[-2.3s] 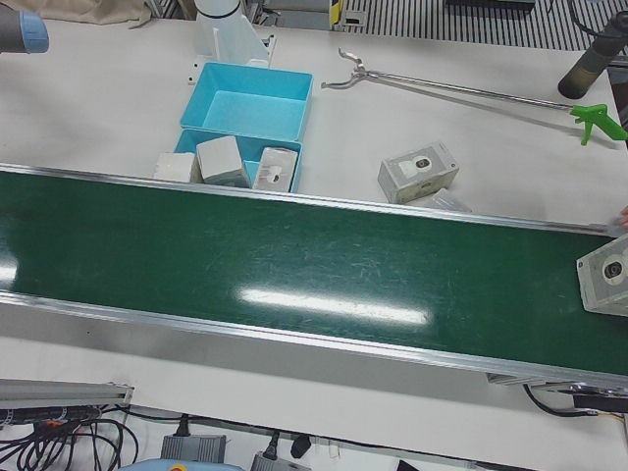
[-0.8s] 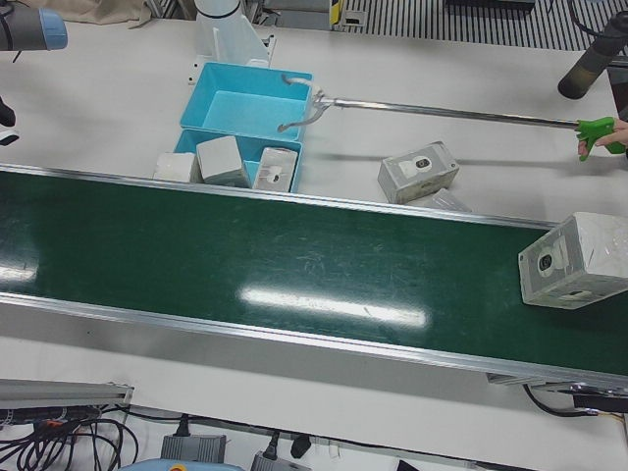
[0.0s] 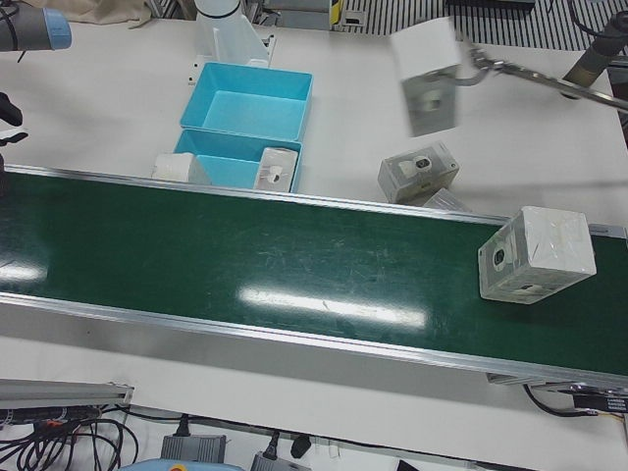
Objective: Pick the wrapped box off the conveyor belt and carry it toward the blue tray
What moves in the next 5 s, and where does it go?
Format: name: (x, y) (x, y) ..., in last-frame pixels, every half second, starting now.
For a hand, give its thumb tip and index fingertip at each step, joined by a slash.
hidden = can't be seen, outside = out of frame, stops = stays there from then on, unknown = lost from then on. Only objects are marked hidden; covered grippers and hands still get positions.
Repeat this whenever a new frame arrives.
large wrapped white box: (537, 255) (511, 252) (485, 249) (459, 246) (435, 244) (411, 241) (388, 238) (362, 236) (341, 234) (322, 231) (299, 229)
wrapped white box: (427, 77) (582, 180) (608, 207) stops
wrapped white box with blue label: (180, 175) (180, 175) (178, 175) (252, 174) (438, 172) (588, 164) (593, 133) (596, 121) stops
metal reacher tool with green handle: (564, 86) (487, 127) (407, 152) (395, 150) (483, 112) (544, 91) (490, 137) (461, 123) (454, 103) stops
left robot hand: (27, 134)/(1, 196) (27, 134)/(1, 197) (28, 137)/(2, 202) (29, 139)/(2, 206) (27, 139)/(1, 205) (26, 139)/(0, 205) (27, 144)/(1, 209) (33, 146)/(1, 230) (37, 146)/(1, 244) (38, 145)/(1, 247) (39, 146)/(1, 251)
human hand on the right: outside (625, 149)/(617, 166) (557, 164)/(549, 176) (505, 175)/(498, 184) outside outside (616, 154)/(603, 167) outside outside outside outside

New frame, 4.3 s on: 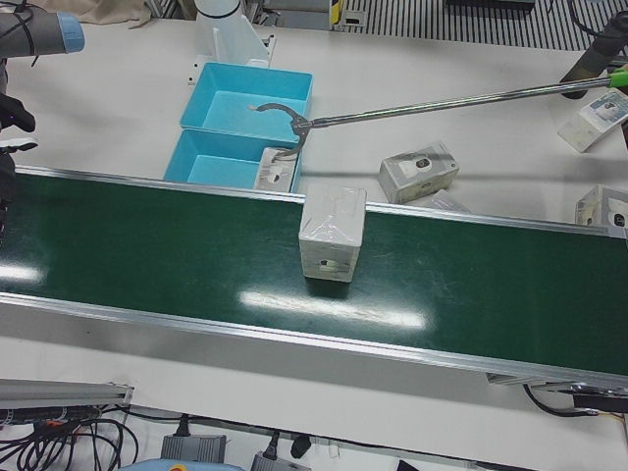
large wrapped white box: (332, 233) (308, 230) (285, 227) (260, 224) (232, 221) (210, 218) (189, 216) (168, 214) (144, 212) (121, 209) (100, 207)
wrapped white box: (275, 175) (275, 175) (275, 175) (272, 176) (259, 179) (250, 178) (237, 180) (223, 182) (222, 182) (292, 178) (443, 175)
metal reacher tool with green handle: (451, 104) (453, 105) (455, 105) (455, 108) (447, 116) (428, 110) (425, 130) (422, 149) (417, 161) (441, 147) (512, 115)
left robot hand: (37, 144)/(1, 245) (38, 146)/(1, 250) (39, 147)/(2, 254) (43, 148)/(5, 256) (52, 149)/(15, 254) (43, 150)/(4, 258) (35, 150)/(2, 249) (26, 149)/(1, 241) (22, 150)/(0, 237) (29, 151)/(1, 242) (40, 152)/(3, 252)
human hand on the right: outside outside outside outside (614, 88)/(608, 107) (592, 104)/(585, 123) (581, 124)/(572, 141) (570, 145)/(560, 160) (557, 160)/(558, 174) (548, 164)/(566, 179) outside

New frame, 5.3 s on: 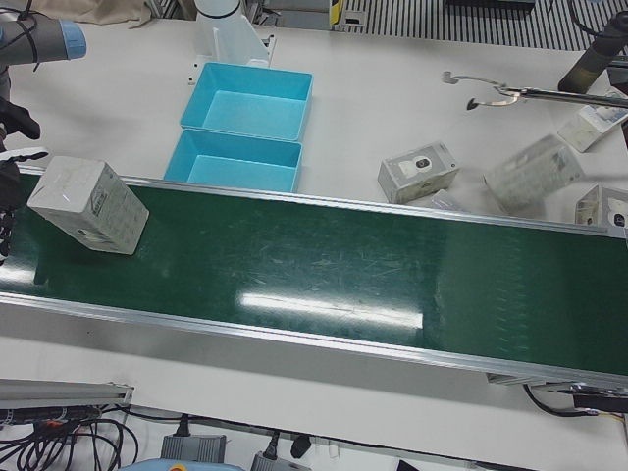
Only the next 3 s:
large wrapped white box: (88, 205) (71, 203) (54, 201) (46, 192) (69, 171) (116, 145) (164, 118)
wrapped white box with blue label: (596, 121) (599, 114) (603, 107) (610, 103) (606, 113) (579, 138) (553, 163)
wrapped white box: (534, 174) (529, 160) (523, 147) (520, 138) stops
metal reacher tool with green handle: (554, 96) (517, 95) (479, 95) (456, 94) stops
left robot hand: (47, 153)/(4, 258) (47, 157)/(11, 252) (47, 161)/(18, 246) (52, 160)/(35, 229) (72, 145)/(73, 196) (106, 126)/(120, 164) (139, 106)/(168, 132)
human hand on the right: outside outside outside (596, 119)/(584, 100) outside outside (554, 151)/(553, 180)

